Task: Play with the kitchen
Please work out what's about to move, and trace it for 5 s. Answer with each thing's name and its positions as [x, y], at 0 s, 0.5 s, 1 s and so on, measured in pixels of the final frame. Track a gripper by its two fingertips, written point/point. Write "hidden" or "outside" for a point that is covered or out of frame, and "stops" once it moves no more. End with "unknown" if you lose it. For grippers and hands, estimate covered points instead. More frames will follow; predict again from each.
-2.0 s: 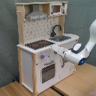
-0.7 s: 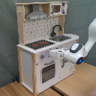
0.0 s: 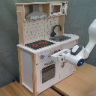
gripper: [52, 53]/[58, 50] [53, 53]/[59, 50] [54, 53]/[60, 51] [53, 53]/[59, 52] [52, 55]/[57, 52] [52, 54]/[57, 51] [52, 54]/[58, 51] [54, 54]/[60, 52] [56, 55]/[62, 53] [56, 53]/[63, 53] [57, 53]/[63, 54]

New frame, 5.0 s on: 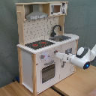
gripper: [57, 53]/[63, 54] [58, 54]/[63, 56] [59, 55]/[63, 58] [60, 56]/[64, 60] [60, 56]/[64, 61] [60, 56]/[63, 62] [60, 56]/[63, 62] [60, 55]/[62, 62] [60, 54]/[60, 62] [59, 54]/[60, 62] [59, 55]/[59, 62]

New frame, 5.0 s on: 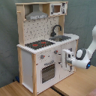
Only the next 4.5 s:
gripper: [59, 55]/[59, 62] [58, 55]/[58, 63] [57, 55]/[57, 63] [56, 56]/[56, 64] [54, 57]/[55, 64] [53, 56]/[54, 63] [53, 55]/[54, 62] [54, 54]/[55, 60] [56, 53]/[57, 59] [58, 53]/[59, 58]

